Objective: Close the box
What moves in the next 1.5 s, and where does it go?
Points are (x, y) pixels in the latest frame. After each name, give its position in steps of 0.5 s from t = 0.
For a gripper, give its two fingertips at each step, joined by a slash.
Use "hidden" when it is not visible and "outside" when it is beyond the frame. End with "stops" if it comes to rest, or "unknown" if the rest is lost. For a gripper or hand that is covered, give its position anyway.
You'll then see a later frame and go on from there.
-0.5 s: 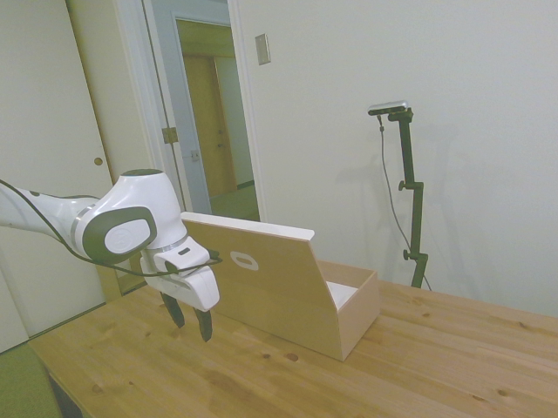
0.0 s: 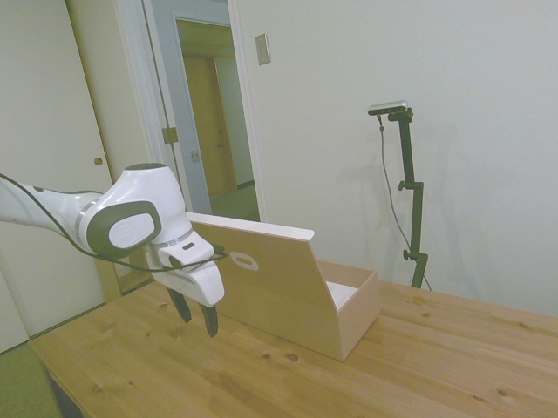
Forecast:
brown cardboard box with hinged lid: (286, 286) (286, 286) (292, 293) (296, 297)
robot gripper: (187, 321)/(213, 336) (217, 284)/(243, 299) (249, 265)/(275, 279) (268, 254)/(294, 267)

